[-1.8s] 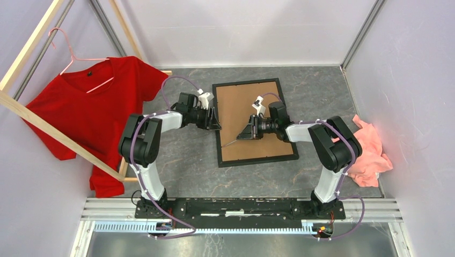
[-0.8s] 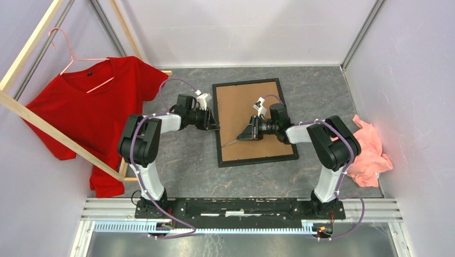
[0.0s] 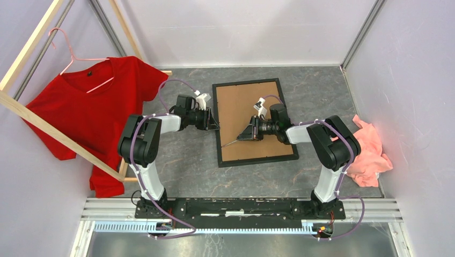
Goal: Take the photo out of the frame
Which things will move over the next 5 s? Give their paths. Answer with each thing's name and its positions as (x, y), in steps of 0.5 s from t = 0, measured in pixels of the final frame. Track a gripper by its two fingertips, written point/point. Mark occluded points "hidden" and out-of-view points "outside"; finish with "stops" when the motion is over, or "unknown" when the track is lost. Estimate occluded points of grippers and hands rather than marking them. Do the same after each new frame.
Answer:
yellow-handled screwdriver: (237, 140) (237, 140) (238, 140) (238, 139) (238, 137) (236, 135) (237, 138) (238, 143) (247, 134) (248, 133) (244, 137)
robot's left gripper: (216, 127)/(219, 128) (216, 126)/(220, 127) (216, 126)/(220, 127) (217, 125)/(219, 125) (219, 124)/(220, 124) (219, 123)/(221, 123) (219, 123)/(221, 123) (219, 122)/(221, 122) (216, 125)/(222, 126) (216, 133)/(221, 134) (219, 140)/(222, 141)
robot's right gripper: (238, 138)/(239, 139) (238, 138)/(239, 138) (238, 138)/(240, 138) (239, 137)/(241, 138) (239, 136)/(240, 137) (237, 133)/(238, 133) (235, 133)/(237, 133) (238, 141)/(239, 141) (247, 133)/(247, 133) (247, 131)/(248, 132) (242, 136)/(243, 137)

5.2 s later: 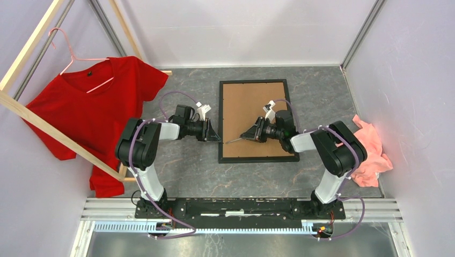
yellow-handled screwdriver: (242, 138) (240, 138) (240, 138) (238, 136) (236, 133) (238, 133) (237, 132) (235, 131) (233, 131) (233, 131) (234, 125)
robot's right gripper: (241, 136)/(242, 136) (240, 136)/(241, 137) (240, 136)/(241, 137) (238, 133)/(239, 134) (235, 130)/(237, 131) (238, 130)/(239, 130) (236, 130)/(238, 130) (234, 129)/(236, 130) (231, 129)/(233, 129) (229, 128)/(232, 128) (235, 125)/(237, 125)

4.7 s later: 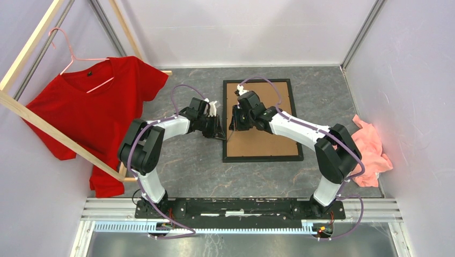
yellow-handled screwdriver: (232, 131) (236, 121) (247, 102) (249, 107) stops
robot's left gripper: (224, 138)/(226, 138) (227, 135)/(228, 135) (229, 120)/(229, 120) (231, 113)/(231, 113) (232, 114)/(233, 114) (223, 114)/(226, 113) (224, 115)/(227, 114) (225, 115)/(228, 114) stops
robot's right gripper: (229, 128)/(232, 128) (235, 116)/(237, 116) (247, 98)/(249, 98) (249, 102)/(250, 103) stops

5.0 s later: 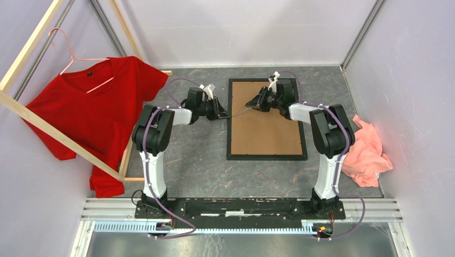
yellow-handled screwdriver: (247, 109) (247, 109) (247, 109) (247, 109) (244, 108) (242, 107) (240, 107) (238, 111) (239, 114) (252, 108) (263, 104)
robot's left gripper: (228, 116)/(230, 116) (229, 116)/(230, 116) (229, 116)/(230, 116) (228, 116)/(230, 116) (228, 116)/(230, 116) (228, 116)/(230, 115) (228, 115)/(229, 115) (228, 115)/(230, 115) (229, 115)/(230, 114) (226, 108)/(230, 107) (224, 104)/(230, 103)
robot's right gripper: (247, 105)/(249, 106) (246, 105)/(247, 106) (245, 105)/(247, 106) (245, 105)/(246, 106) (243, 105)/(245, 106) (238, 102)/(240, 102) (237, 102)/(239, 102) (233, 105)/(236, 105) (235, 112)/(238, 112) (255, 102)/(257, 103) (263, 98)/(264, 99)

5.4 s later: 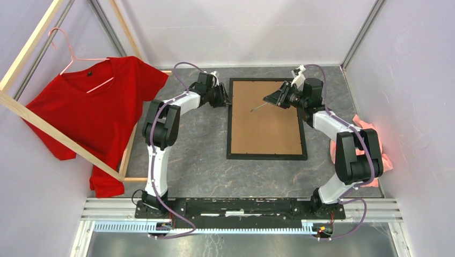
black picture frame: (265, 118) (265, 118) (268, 126) (272, 132) stops
yellow-handled screwdriver: (265, 104) (267, 103) (266, 107) (258, 110) (257, 103) (256, 111) (256, 113) (257, 116) stops
robot's left gripper: (226, 105)/(232, 103) (230, 105)/(232, 105) (231, 113)/(233, 113) (233, 120)/(235, 120) (225, 114)/(234, 112) (237, 110)/(243, 112) (248, 125)/(250, 127) (249, 129)/(249, 129) (245, 135)/(245, 135) stops
robot's right gripper: (265, 98)/(266, 99) (266, 98)/(267, 99) (266, 101)/(268, 101) (255, 104)/(257, 105) (255, 97)/(257, 97) (254, 105)/(255, 104) (253, 109)/(254, 109) (254, 109)/(256, 108) (257, 111)/(260, 110) (257, 115)/(259, 114) (253, 118)/(254, 117)

